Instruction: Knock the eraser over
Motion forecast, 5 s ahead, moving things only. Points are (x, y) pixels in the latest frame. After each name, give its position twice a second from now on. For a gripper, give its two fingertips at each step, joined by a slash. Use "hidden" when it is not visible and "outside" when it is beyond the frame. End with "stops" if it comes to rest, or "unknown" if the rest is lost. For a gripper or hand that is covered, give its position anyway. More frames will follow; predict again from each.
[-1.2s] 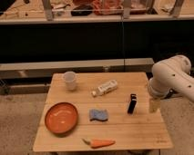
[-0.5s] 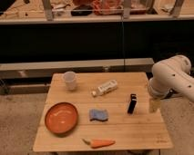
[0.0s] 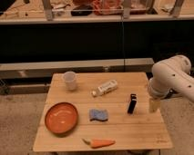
black and white eraser: (132, 104) (132, 104) (132, 104) (132, 104) (132, 104) (132, 104) (132, 104) (131, 103) (130, 103) (130, 104) (127, 105)
robot's right gripper: (151, 112)/(145, 90) (151, 112)/(145, 91) (148, 116)/(142, 94) (147, 118)/(140, 96) (145, 120)/(138, 98) (144, 122)/(136, 100) (142, 122)/(134, 101) (139, 121)/(132, 102) (138, 121)/(130, 101) (137, 117)/(132, 105) (136, 113)/(134, 109)

